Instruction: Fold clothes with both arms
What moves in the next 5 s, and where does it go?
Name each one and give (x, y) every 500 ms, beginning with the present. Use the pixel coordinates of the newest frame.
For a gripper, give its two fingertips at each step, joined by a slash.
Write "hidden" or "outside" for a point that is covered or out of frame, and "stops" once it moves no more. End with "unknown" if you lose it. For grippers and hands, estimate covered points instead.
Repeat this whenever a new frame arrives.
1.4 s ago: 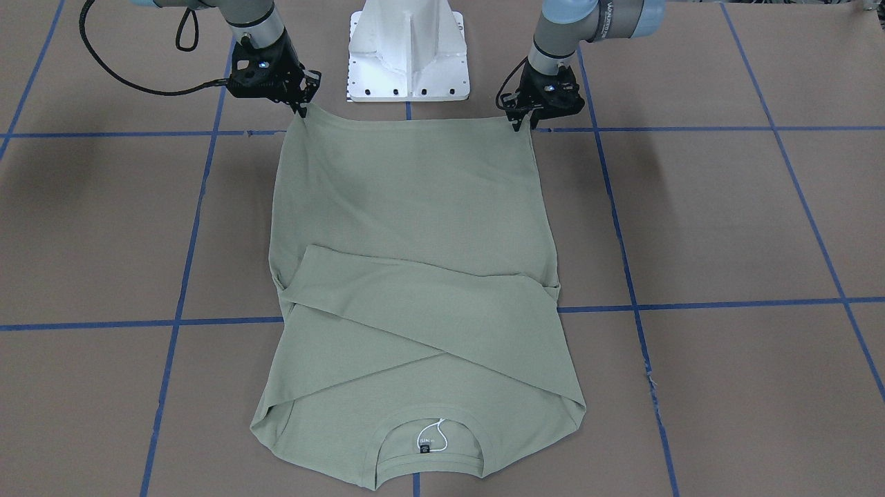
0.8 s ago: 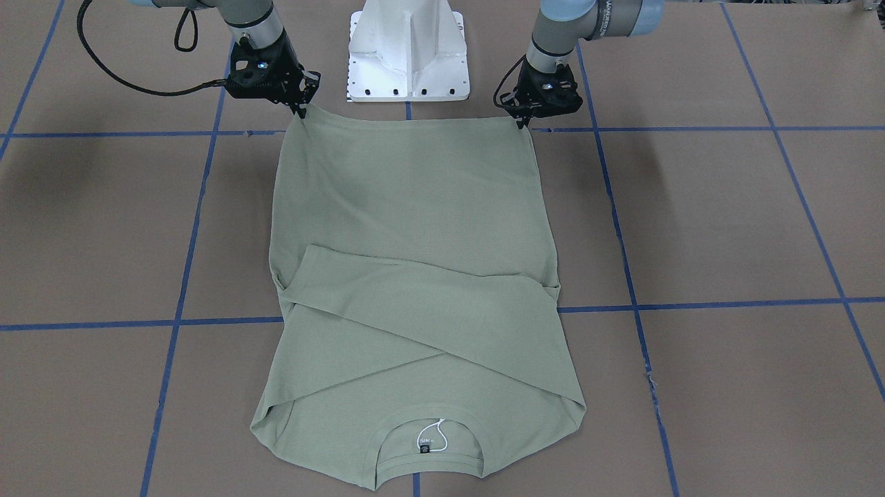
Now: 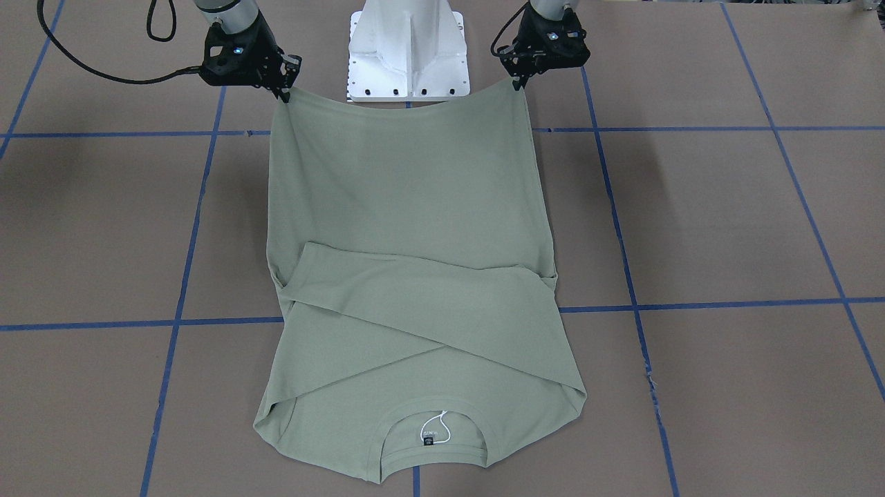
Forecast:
green long-sleeve shirt: (415, 286) (413, 263) (410, 241) (408, 219) (410, 238) (412, 258) (413, 270) (411, 274) stops
robot's left gripper: (517, 88)/(516, 88) (498, 36)/(497, 36) (494, 14)/(492, 14) (505, 41)/(504, 41) (525, 89)/(524, 89) (540, 112)/(538, 112) (556, 158)/(555, 158) (560, 206)/(559, 207) (560, 250)/(559, 251) (558, 272)/(557, 273) (574, 290)/(573, 291)
robot's right gripper: (287, 101)/(285, 101) (280, 58)/(278, 58) (279, 35)/(277, 35) (281, 69)/(279, 69) (277, 128)/(275, 128) (263, 180)/(261, 180) (258, 220)/(256, 220) (261, 265)/(259, 264) (263, 314)/(261, 314) (263, 323)/(261, 323) (265, 323)/(263, 323)

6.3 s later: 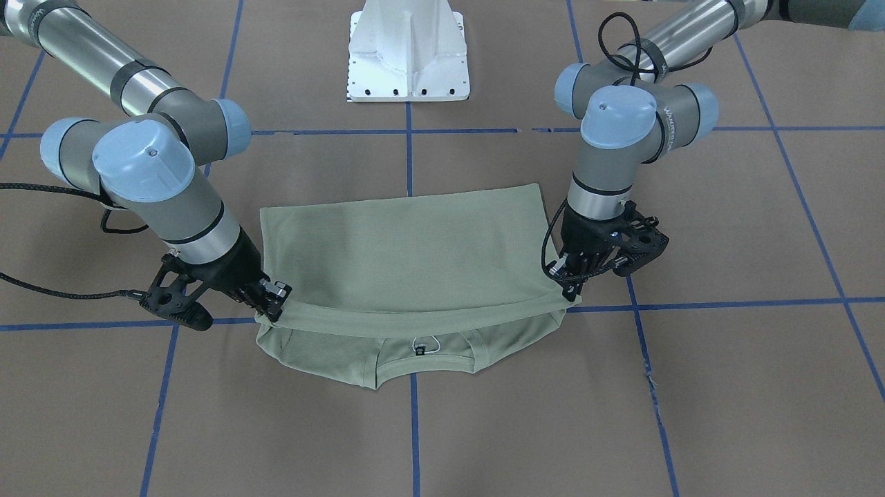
green long-sleeve shirt: (411, 282) (411, 282) (411, 282) (411, 282) (411, 282) (411, 282) (411, 282) (403, 277) (385, 266) (350, 233) (319, 202)
robot's left gripper: (570, 297)/(569, 298) (579, 288)/(553, 302) (583, 275)/(541, 294) (579, 269)/(536, 286) (578, 268)/(535, 284) stops
robot's right gripper: (275, 317)/(272, 317) (286, 320)/(259, 312) (294, 305)/(247, 293) (281, 236)/(236, 230) (288, 218)/(244, 212) (293, 216)/(252, 211) (283, 221)/(260, 218) (268, 219)/(267, 218) (247, 189)/(245, 188) (231, 138)/(229, 137) (241, 81)/(240, 81)

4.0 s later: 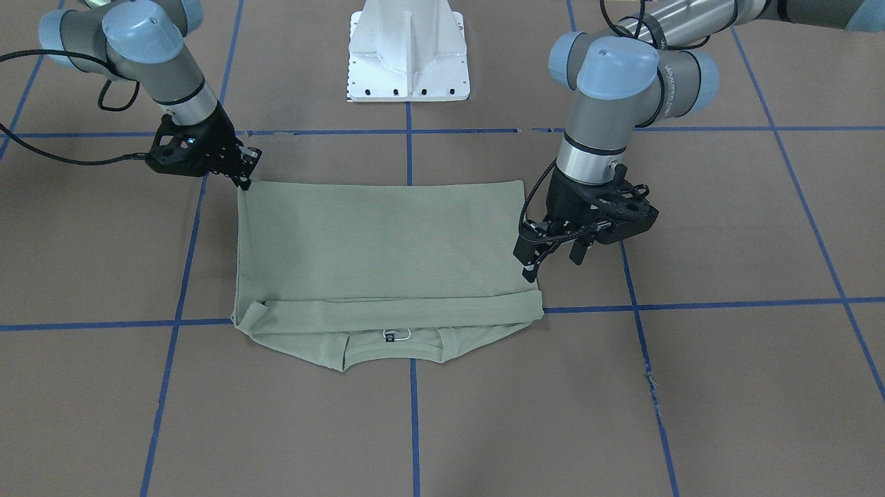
green long-sleeve shirt: (386, 266) (351, 233) (319, 203) (317, 198) (315, 193) stops
robot's left gripper: (573, 263)/(529, 279) (574, 263)/(531, 279) (575, 264)/(532, 279) (575, 264)/(531, 279) (551, 239)/(506, 250) (484, 180)/(444, 190) (464, 156)/(428, 168) (475, 166)/(440, 180) (473, 169)/(440, 183) (466, 170)/(442, 180) (458, 174)/(450, 177)
robot's right gripper: (248, 190)/(246, 189) (231, 139)/(230, 139) (241, 82)/(239, 82) (258, 58)/(245, 58) (269, 69)/(231, 70) (267, 99)/(225, 101) (259, 112)/(216, 113) stops

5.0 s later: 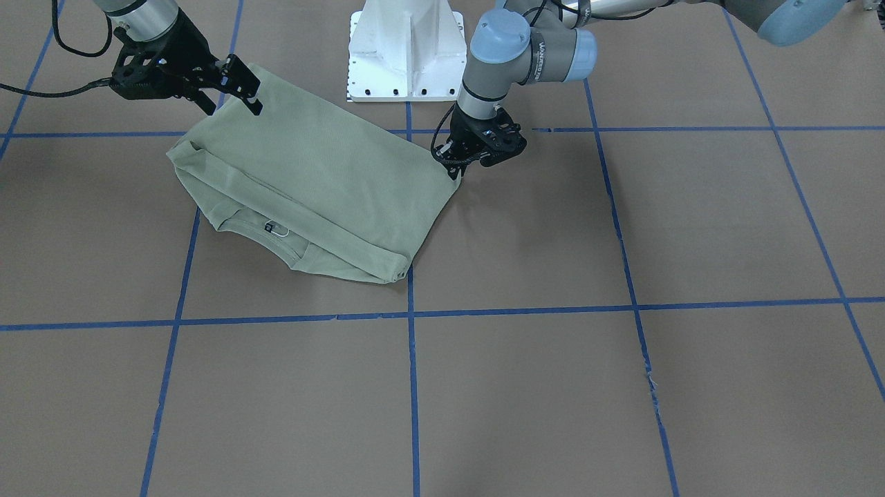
green long-sleeve shirt: (312, 188) (323, 191) (333, 196) (354, 215) (375, 234) (385, 256) (394, 278) (400, 291) stops
robot's left gripper: (458, 174)/(450, 177) (458, 181)/(457, 181) (478, 209)/(477, 210) (504, 249)/(503, 249) (512, 292)/(510, 292) (515, 349)/(514, 350) (495, 397)/(494, 397) (486, 413)/(484, 414) (515, 407)/(470, 416) (554, 359)/(502, 365) (574, 282)/(522, 284)
robot's right gripper: (259, 113)/(216, 114) (258, 112)/(215, 113) (260, 110)/(217, 112) (266, 108)/(223, 111) (268, 109)/(225, 113) (270, 111)/(227, 115) (270, 113)/(227, 116) (270, 113)/(226, 116) (269, 114)/(226, 117) (276, 133)/(232, 136) (303, 160)/(255, 162)

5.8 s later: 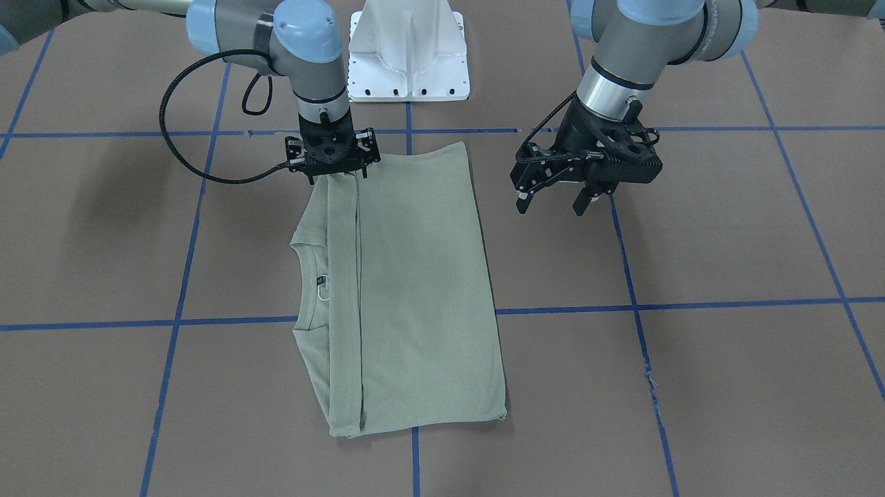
robot's left gripper: (574, 213)/(522, 210) (571, 212)/(519, 209) (564, 209)/(512, 206) (563, 208)/(512, 205) (561, 207)/(510, 203) (558, 205)/(507, 202) stops
robot's right gripper: (363, 177)/(315, 183) (375, 180)/(329, 187) (365, 179)/(320, 186) (361, 172)/(317, 179) (359, 171)/(316, 178) (350, 176)/(306, 182) (319, 182)/(273, 187) (316, 173)/(268, 181) (365, 188)/(319, 202) (372, 196)/(337, 208) (363, 193)/(341, 201)

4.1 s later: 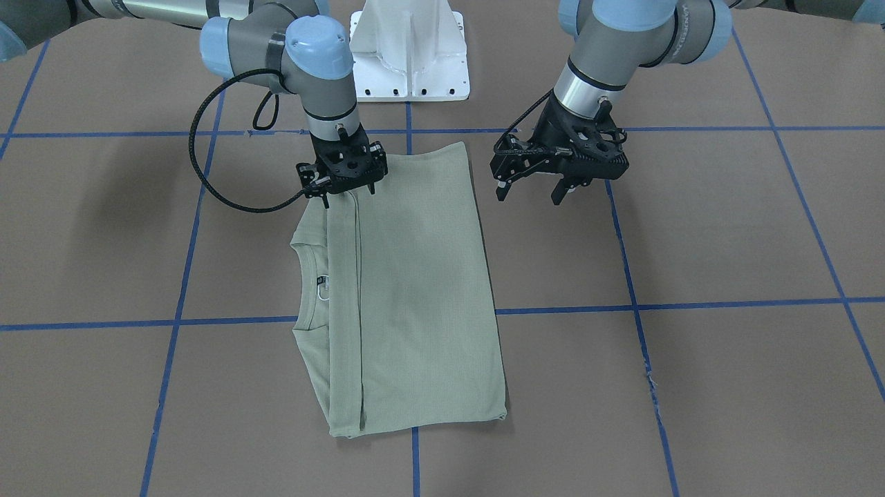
robot's right gripper: (370, 192)/(327, 206) (372, 196)/(338, 207) (360, 193)/(341, 201) (357, 196)/(341, 202) (358, 198)/(343, 204) (357, 197)/(345, 202) (349, 200)/(348, 200) (326, 196)/(326, 196) (297, 197)/(297, 197) (296, 198)/(285, 201) (328, 216)/(282, 228)

